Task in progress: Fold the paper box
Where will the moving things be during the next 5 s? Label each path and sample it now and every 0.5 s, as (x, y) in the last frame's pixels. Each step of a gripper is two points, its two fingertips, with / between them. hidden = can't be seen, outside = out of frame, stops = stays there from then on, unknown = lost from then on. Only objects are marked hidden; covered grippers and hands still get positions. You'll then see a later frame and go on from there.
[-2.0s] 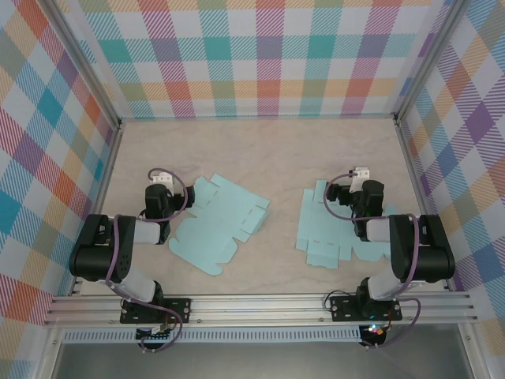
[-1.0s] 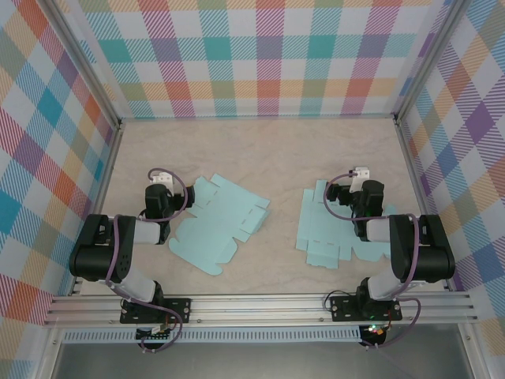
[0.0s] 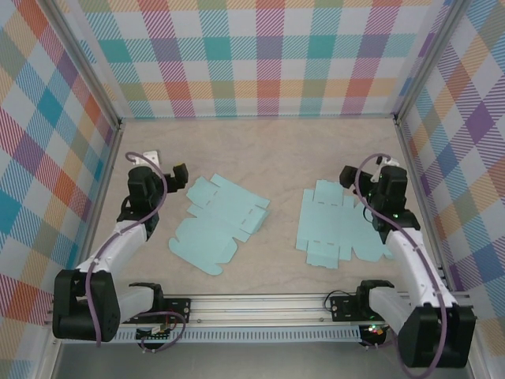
light blue paper box: (219, 223) (219, 223) (219, 223) (219, 222) (219, 220) (228, 209) (231, 207) (231, 206) (236, 203) (247, 201) (251, 201)
robot's left gripper: (152, 169)/(180, 165) (155, 179)/(181, 171) (154, 182)/(180, 172) (156, 183)/(180, 174) (162, 178)/(187, 171) (196, 147)/(212, 158) (204, 157)/(216, 176) (206, 159)/(214, 174) (210, 170)/(211, 171) (219, 178)/(219, 179) (224, 180)/(224, 180)
robot's right gripper: (348, 170)/(374, 180) (296, 208)/(318, 220) (261, 210)/(283, 221) (250, 218)/(261, 222) (257, 212)/(257, 212) (264, 189)/(264, 188) (267, 189)/(268, 189) (267, 188)/(268, 188) (269, 185)/(270, 184) (283, 180)/(289, 178) (283, 150)/(292, 152)

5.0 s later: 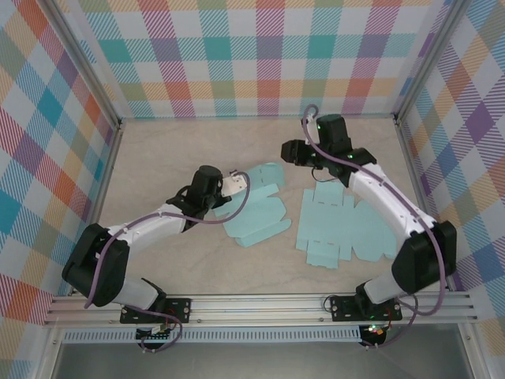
light blue paper box: (251, 201) (250, 197) (253, 197) (254, 196) (253, 192) (254, 192) (253, 191) (255, 190) (256, 194) stops
robot's right gripper: (283, 151)/(292, 152) (269, 155)/(276, 159) (272, 162)/(281, 166) (276, 183)/(280, 185) (270, 168)/(278, 171) (268, 175)/(275, 178) (267, 169)/(272, 172) (261, 171)/(267, 175) (288, 168)/(294, 175) (293, 147)/(297, 151) (280, 164)/(283, 168)

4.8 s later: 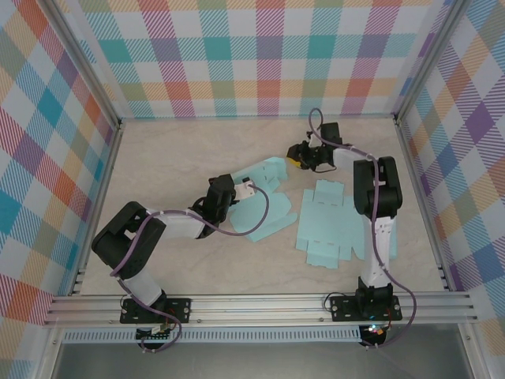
robot's right gripper: (285, 157)/(289, 160) (278, 167)/(282, 171) (280, 167)/(285, 170) (285, 149)/(289, 152) (268, 156)/(272, 159) (272, 160)/(276, 163) (268, 170)/(275, 172) (265, 176)/(273, 178) (264, 173)/(271, 173) (261, 168)/(269, 167) (263, 165)/(266, 165)

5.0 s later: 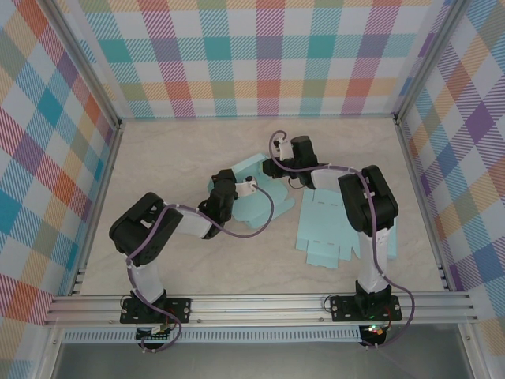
robot's left gripper: (230, 170)/(230, 171) (212, 147)/(236, 166) (185, 157)/(217, 155) (194, 171)/(223, 168) (201, 175)/(229, 171) (203, 181)/(226, 175) (196, 197)/(213, 188) (215, 202)/(227, 195) (223, 188)/(230, 184) (230, 184)/(236, 181) (231, 186)/(238, 183)
robot's right gripper: (263, 166)/(266, 165) (267, 167)/(268, 167) (274, 167)/(275, 167) (274, 170)/(275, 170) (274, 173)/(275, 173) (276, 170)/(277, 170) (279, 170)/(280, 170) (277, 170)/(278, 170) (276, 171)/(277, 171) stops

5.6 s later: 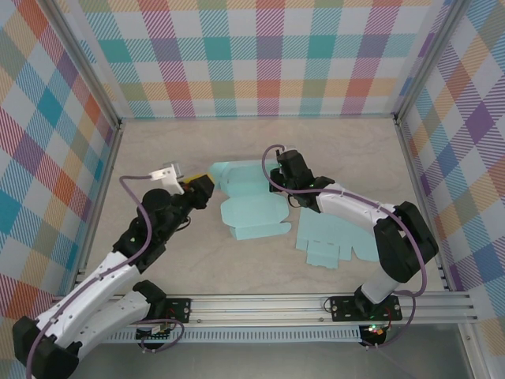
light blue paper box: (252, 198) (250, 201) (253, 203) (254, 204) (254, 204) (252, 204) (246, 203) (237, 200) (228, 199) (226, 204) (226, 209)
robot's left gripper: (202, 176)/(211, 175) (178, 182)/(186, 178) (203, 179)/(211, 178) (220, 182)/(228, 183) (214, 188)/(224, 191) (217, 184)/(231, 189) (221, 181)/(228, 183) (214, 175)/(218, 176) (199, 173)/(202, 173) (194, 177)/(206, 174) (194, 185)/(197, 184)
robot's right gripper: (274, 174)/(275, 174) (272, 177)/(273, 177) (272, 177)/(273, 177) (272, 178)/(273, 178) (271, 178)/(272, 178) (270, 179)/(271, 178) (269, 179)/(270, 179) (262, 181)/(263, 181) (251, 179)/(252, 179) (250, 185)/(251, 185) (246, 187)/(247, 187)

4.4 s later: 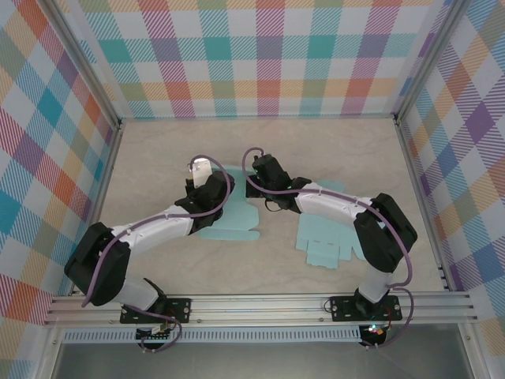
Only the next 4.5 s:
light blue paper box: (226, 203) (226, 208) (235, 211) (251, 213) (256, 213) (260, 205) stops
robot's left gripper: (193, 177)/(205, 175) (195, 184)/(198, 183) (193, 185)/(220, 178) (190, 185)/(217, 175) (184, 189)/(212, 179) (181, 189)/(209, 178) (174, 191)/(202, 179) (172, 192)/(199, 183) (190, 174)/(217, 169) (203, 179)/(227, 177)
robot's right gripper: (249, 183)/(250, 183) (247, 187)/(248, 187) (254, 186)/(256, 186) (269, 198)/(270, 198) (271, 206)/(273, 206) (276, 200)/(278, 200) (276, 199)/(281, 196) (268, 187)/(286, 179) (287, 174)/(319, 168) (300, 214)/(324, 216)

